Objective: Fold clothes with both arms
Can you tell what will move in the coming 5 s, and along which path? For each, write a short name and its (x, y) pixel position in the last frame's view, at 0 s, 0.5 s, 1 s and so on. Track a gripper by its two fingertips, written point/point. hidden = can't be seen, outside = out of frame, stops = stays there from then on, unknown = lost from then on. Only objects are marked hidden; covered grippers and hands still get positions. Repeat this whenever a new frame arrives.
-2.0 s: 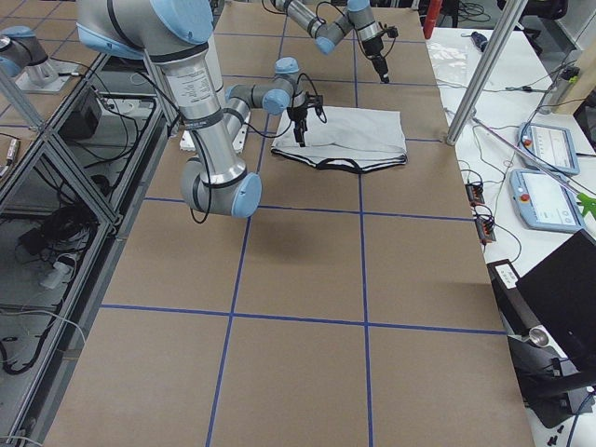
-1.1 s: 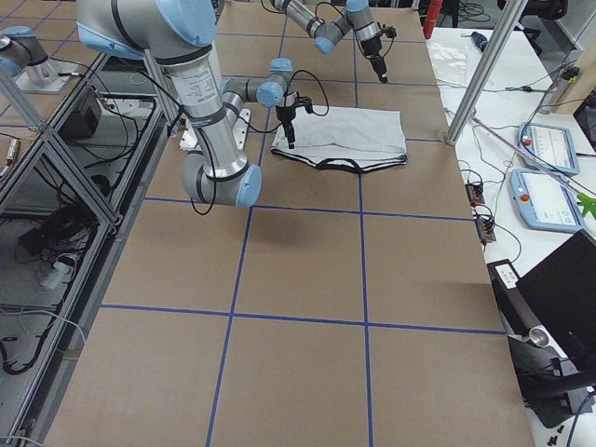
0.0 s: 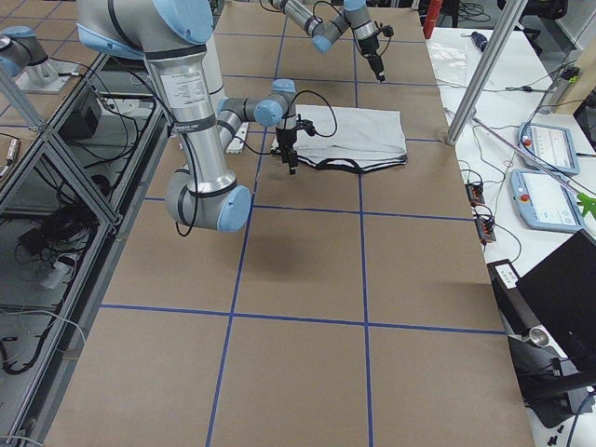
robot's right gripper: (286, 163)/(293, 174) (298, 149)/(304, 159) (308, 141)/(314, 152) (311, 147)/(317, 157) (313, 162)/(320, 173) (319, 147)/(325, 158) (327, 137)/(332, 148) (329, 143)/(334, 154) (326, 161)/(333, 173) (324, 155)/(329, 168) (317, 138)/(310, 152)

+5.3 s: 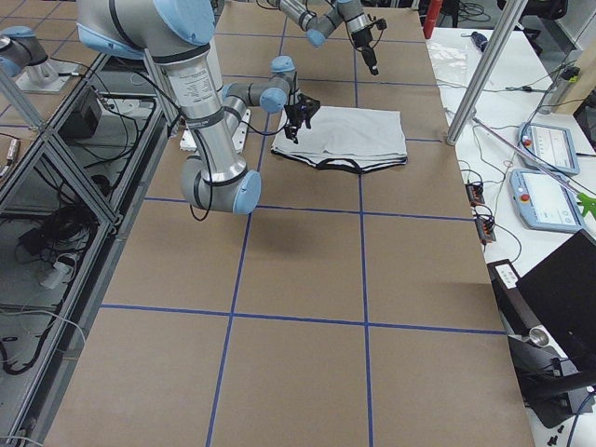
robot's left gripper: (374, 75)/(376, 76) (374, 75)/(376, 76) (374, 73)/(376, 74) (374, 72)/(376, 73) (373, 70)/(376, 71) (373, 70)/(375, 71) (373, 70)/(375, 71) (357, 72)/(360, 72) (309, 87)/(314, 87) (285, 98)/(290, 101) (280, 105)/(285, 108)
robot's right gripper: (308, 130)/(296, 143) (294, 131)/(280, 143) (292, 136)/(277, 148) (291, 139)/(276, 151) (291, 139)/(277, 152) (289, 142)/(280, 150) (285, 144)/(283, 145) (283, 141)/(281, 143) stops

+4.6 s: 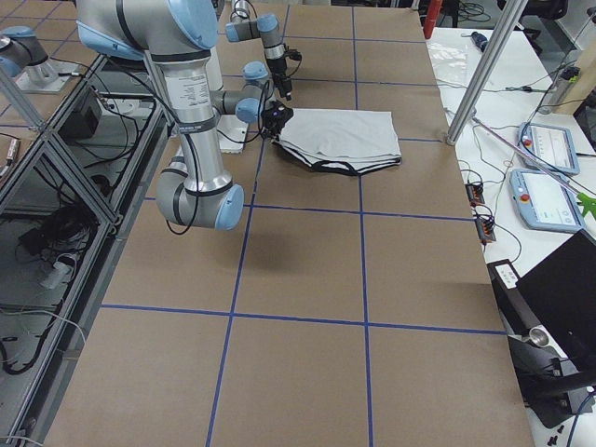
robot's left gripper: (284, 99)/(289, 102) (280, 105)/(285, 109) (278, 107)/(283, 111) (275, 109)/(279, 112) (275, 111)/(275, 112) (273, 104)/(273, 104) (259, 87)/(259, 87) (275, 79)/(275, 79) (309, 79)/(309, 79) (332, 81)/(332, 82) (341, 90)/(341, 90)
robot's right gripper: (280, 139)/(278, 140) (280, 139)/(278, 141) (279, 139)/(277, 141) (278, 139)/(277, 140) (278, 138)/(277, 140) (278, 137)/(276, 138) (265, 125)/(263, 127) (284, 117)/(283, 119) (322, 120)/(320, 122) (336, 127)/(334, 129) (344, 128)/(342, 130)

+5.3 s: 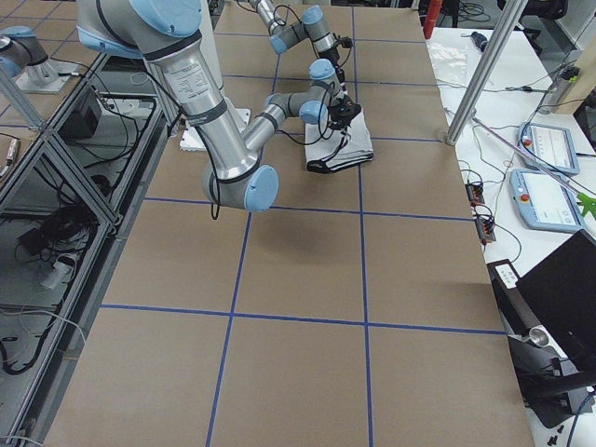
robot's left gripper: (344, 92)/(344, 92) (362, 93)/(364, 94) (375, 80)/(378, 83) (376, 52)/(375, 56) (378, 11)/(375, 17) outside outside outside outside outside outside
robot's right gripper: (349, 130)/(347, 131) (373, 136)/(362, 148) (399, 159)/(388, 177) (403, 204)/(402, 227) (406, 252)/(414, 281) (392, 273)/(401, 305) (382, 265)/(389, 298) (369, 267)/(374, 300) (358, 270)/(362, 302) stops

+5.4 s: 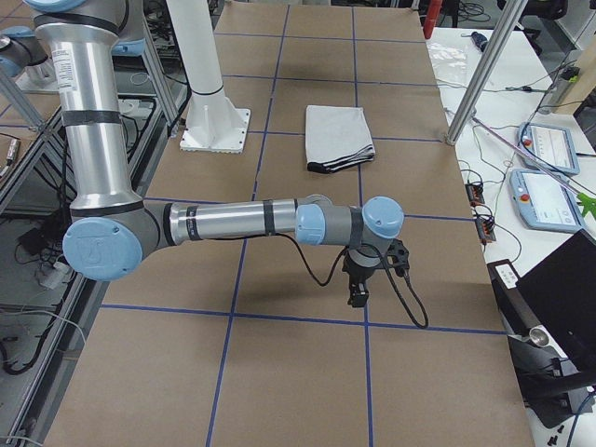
robot's right gripper: (347, 271)/(352, 302) (345, 266)/(352, 296) (345, 264)/(352, 295) (345, 264)/(352, 294) (345, 264)/(352, 294) (345, 265)/(352, 295) (341, 269)/(347, 300) (336, 274)/(341, 305) (335, 274)/(340, 305) (335, 273)/(340, 303) (337, 269)/(342, 300)

